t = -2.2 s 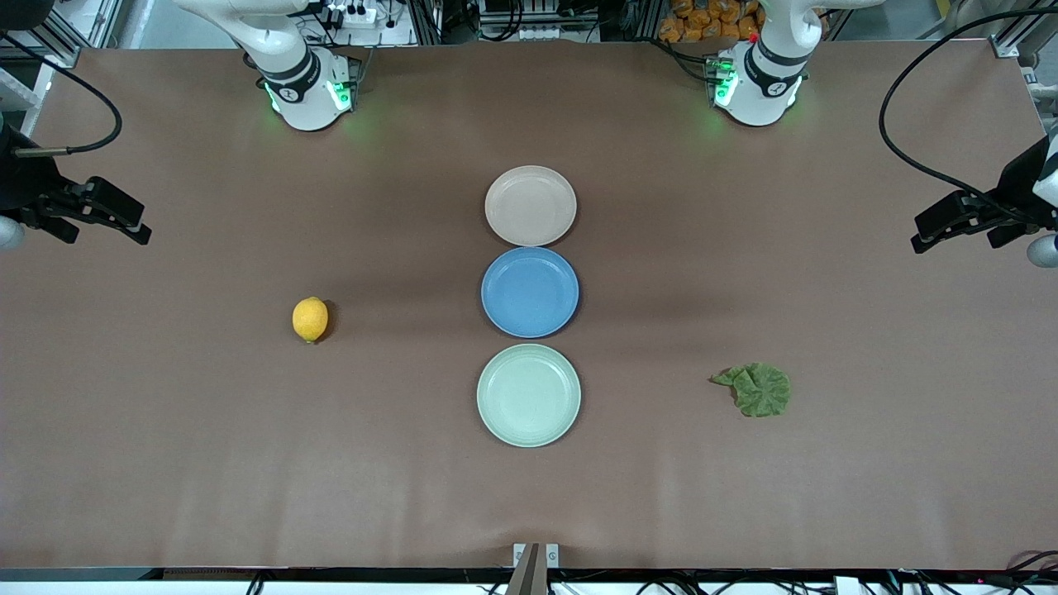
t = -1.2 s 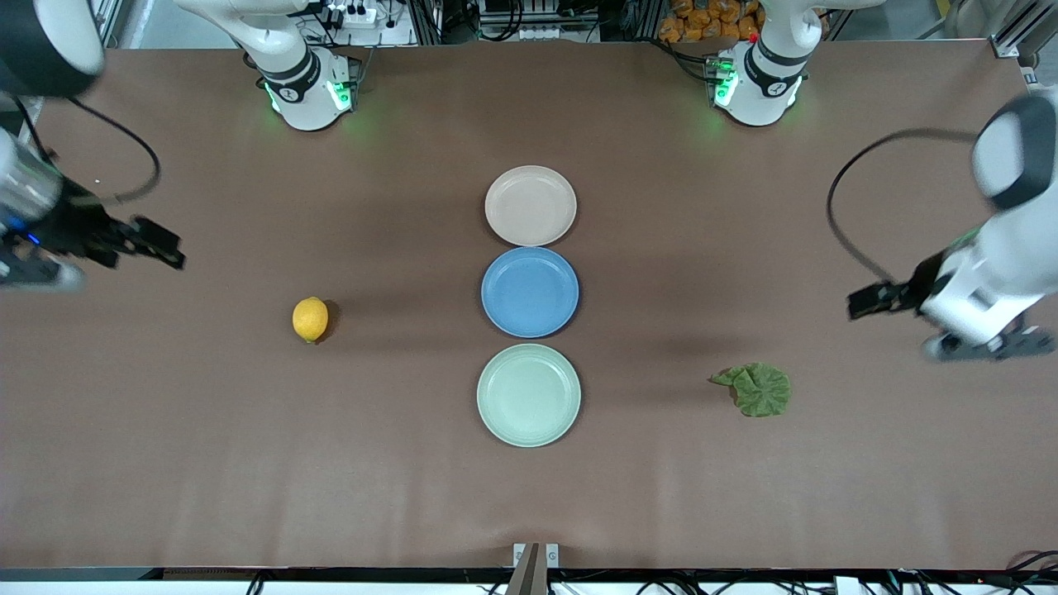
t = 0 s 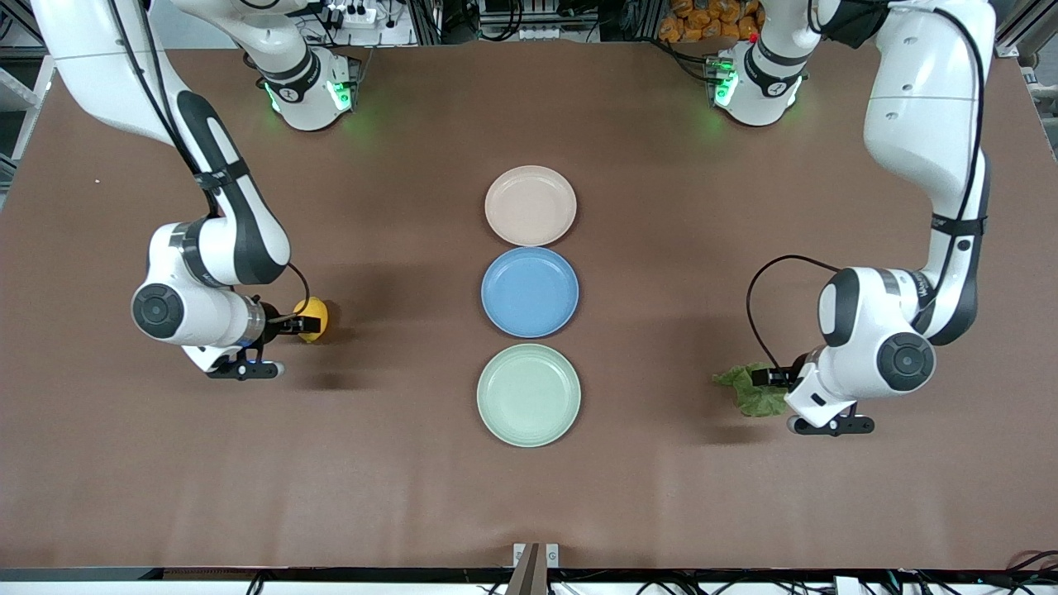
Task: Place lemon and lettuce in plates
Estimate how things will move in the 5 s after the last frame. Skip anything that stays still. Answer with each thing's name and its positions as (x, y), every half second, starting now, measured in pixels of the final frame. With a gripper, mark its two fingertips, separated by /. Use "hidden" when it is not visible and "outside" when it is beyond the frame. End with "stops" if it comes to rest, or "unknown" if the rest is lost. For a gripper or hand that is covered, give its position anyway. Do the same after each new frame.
yellow lemon: (311, 319) (311, 319) (311, 319) (311, 319) (320, 315) (374, 287) (465, 246) (515, 220) (524, 215) stops
green lettuce leaf: (756, 388) (756, 388) (756, 388) (758, 389) (762, 391) (758, 397) (742, 401) (703, 400) (661, 406) (620, 407) (580, 407)
robot's left gripper: (760, 381)/(806, 379) (745, 381)/(789, 379) (742, 385)/(781, 383) (745, 385)/(768, 384) (753, 385)/(755, 385) (758, 394)/(760, 394) (742, 398)/(744, 398) (698, 393)/(700, 393) (661, 402)/(662, 402) (620, 405)/(621, 405) (579, 405)/(581, 405)
robot's right gripper: (271, 329)/(314, 328) (278, 321)/(319, 321) (284, 317)/(324, 319) (298, 318)/(324, 320) (299, 316)/(326, 317) (364, 286)/(391, 289) (454, 239)/(482, 246) (504, 209)/(531, 217) (510, 205)/(536, 213) (508, 208)/(539, 219) (499, 211)/(538, 224)

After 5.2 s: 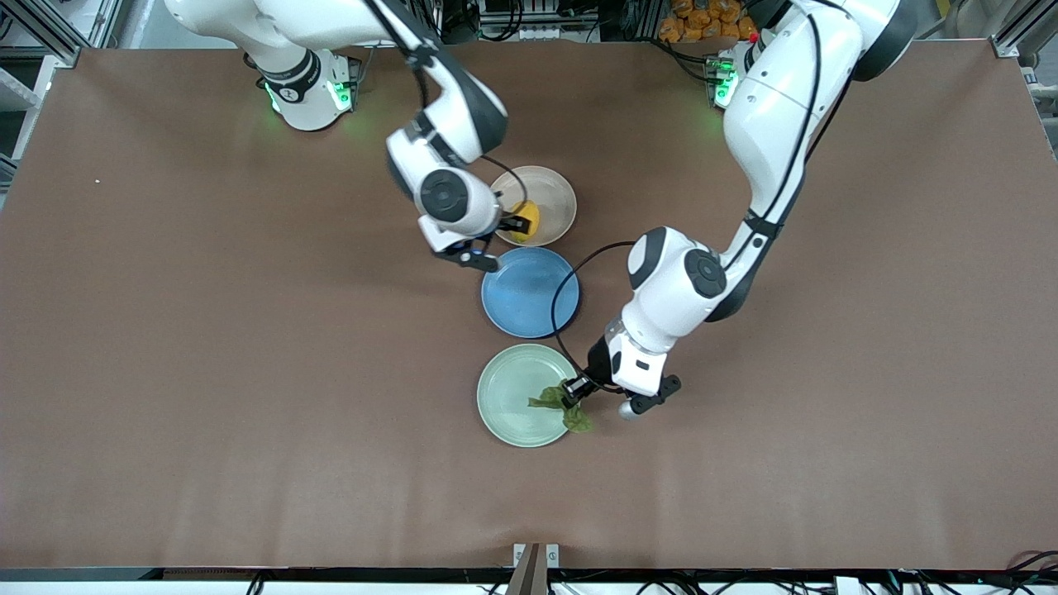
green lettuce leaf: (564, 407) (550, 400) (539, 392) stops
robot's left gripper: (565, 404)/(566, 404) (535, 391)/(536, 390) (529, 382)/(542, 374) (537, 399)/(569, 380) (617, 418)/(659, 401) (744, 396)/(797, 387) (815, 330)/(874, 322) (871, 277)/(934, 267) (894, 259)/(960, 248) (892, 248)/(957, 237) (883, 247)/(948, 236)
robot's right gripper: (478, 214)/(519, 225) (389, 219)/(435, 226) (309, 256)/(355, 263) (222, 260)/(276, 266) (150, 239)/(210, 245) (128, 229)/(190, 236) (119, 226)/(181, 232) (106, 227)/(170, 233) (96, 226)/(161, 232) (86, 231)/(151, 238) (72, 232)/(140, 239)

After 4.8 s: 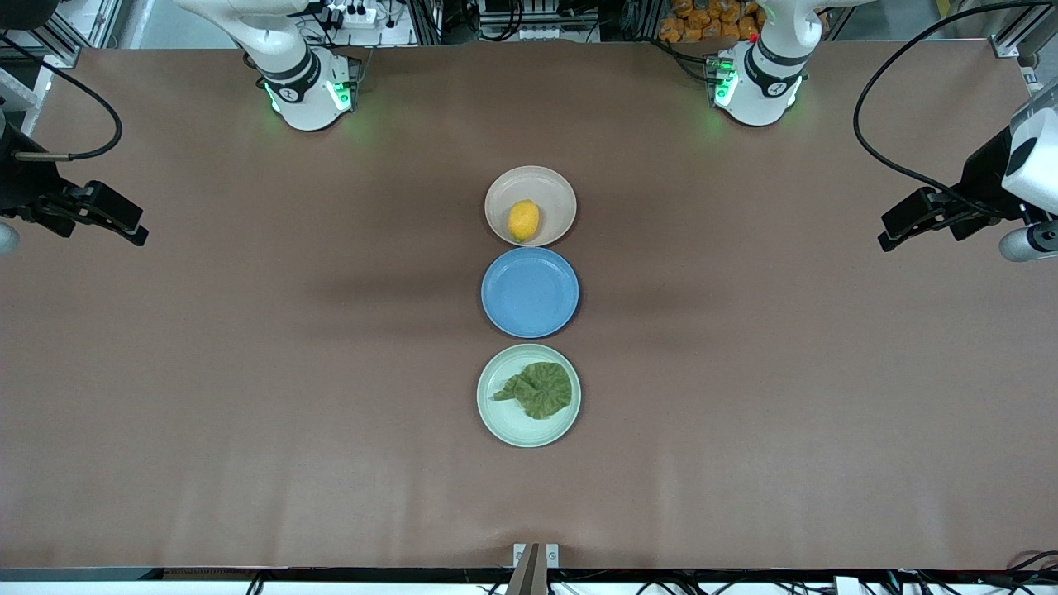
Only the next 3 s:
robot's left gripper: (883, 247)/(949, 236) (882, 246)/(947, 235) (887, 245)/(952, 234) (890, 245)/(955, 233) (898, 245)/(963, 233) stops

